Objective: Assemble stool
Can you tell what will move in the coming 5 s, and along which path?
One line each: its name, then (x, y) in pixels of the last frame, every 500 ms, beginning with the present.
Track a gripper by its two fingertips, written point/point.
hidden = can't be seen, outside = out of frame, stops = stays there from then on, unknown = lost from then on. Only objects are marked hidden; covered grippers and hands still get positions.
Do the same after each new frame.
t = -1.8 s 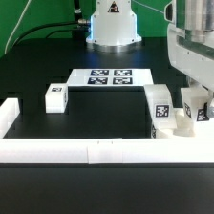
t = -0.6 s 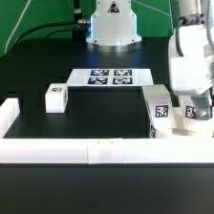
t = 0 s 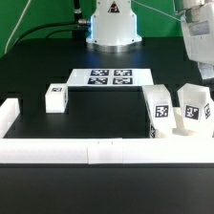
white stool leg: (159, 107) (159, 107) (159, 107) (159, 107) (159, 107) (159, 107) (159, 107) (157, 106) (157, 104) (159, 101) (159, 101)
white stool leg: (196, 109) (196, 109) (196, 109) (196, 109) (196, 109) (196, 109) (196, 109) (195, 110) (194, 111) (194, 113) (194, 113)
gripper: (210, 90)/outside (199, 83)/outside (187, 85)/outside (193, 79)/outside (189, 94)/outside (192, 97)/(212, 87) (181, 115)/(200, 101) (183, 110)/(198, 105) (181, 108)/(201, 107) (184, 107)/(207, 109) (186, 107)/(208, 113)

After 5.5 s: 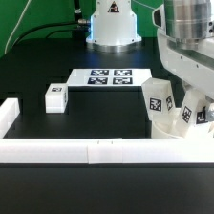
white stool leg: (159, 102) (159, 101) (160, 101) (161, 102) (159, 106) stops
white stool leg: (194, 114) (196, 114) (201, 113) (203, 112) stops
gripper: (197, 108)/(209, 116) (201, 108)/(207, 117) outside/(212, 119) outside/(212, 117) outside outside (212, 81)/outside (204, 82)/outside (205, 83)/outside (197, 94)/outside (198, 97)/outside

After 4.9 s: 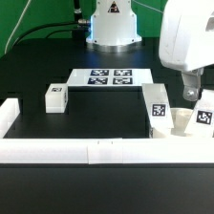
white stool leg: (158, 106) (158, 106) (158, 106) (159, 99) (160, 95) (162, 94) (168, 91) (171, 90) (170, 92) (172, 93) (172, 93)
white stool leg: (203, 113) (203, 113) (202, 114) (200, 112) (197, 114) (193, 118) (178, 117) (170, 116) (161, 114) (164, 113) (166, 113)
round white stool seat: (182, 129) (182, 129) (182, 129) (180, 126) (181, 125) (182, 126) (183, 122) (183, 123) (183, 125) (182, 127) (182, 128)
gripper: (196, 97)/outside (212, 105)/outside (206, 112)/outside (206, 107)/outside (192, 109)/(212, 108) (182, 112)/(206, 112) (170, 112)/(194, 117) (160, 105)/(179, 114) (153, 103)/(165, 113) (153, 103)/(165, 113) (151, 101)/(168, 119)

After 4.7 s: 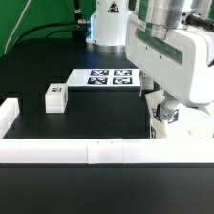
gripper: (151, 102)/(166, 114) (148, 94)/(167, 111) (113, 85)/(131, 97) (112, 86)/(131, 99) (51, 82)/(78, 90) (47, 88)/(83, 91) (49, 86)/(87, 86) (36, 90)/(71, 88) (39, 87)/(73, 86) (37, 92)/(70, 91) (39, 99)/(69, 100)

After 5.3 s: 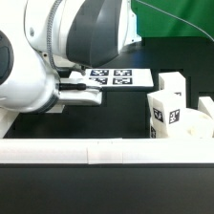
white stool leg: (55, 98) (55, 98) (58, 66) (72, 51) (92, 41) (139, 39) (176, 48) (192, 61) (200, 72) (205, 88) (206, 97)
gripper: (43, 100)/(64, 100) (45, 99)/(62, 100) (49, 68)/(68, 67) (69, 40)/(90, 41) (75, 33)/(97, 34) (145, 19)/(170, 19) (160, 26)/(185, 26) (185, 54)/(211, 54) (193, 59)/outside (198, 76)/outside (197, 84)/outside

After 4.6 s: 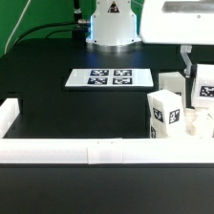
white stool leg: (167, 113) (165, 113) (171, 112) (171, 112) (172, 112) (172, 113) stops
white stool leg: (206, 91) (206, 98) (209, 103) (209, 103) (208, 104) stops
gripper: (197, 78)/outside (197, 85)/outside (202, 89)/outside (201, 89)/outside (201, 91)/outside (201, 91)/outside (191, 90)/outside (191, 90)/outside (187, 66)/outside (182, 67)/outside (188, 86)/outside

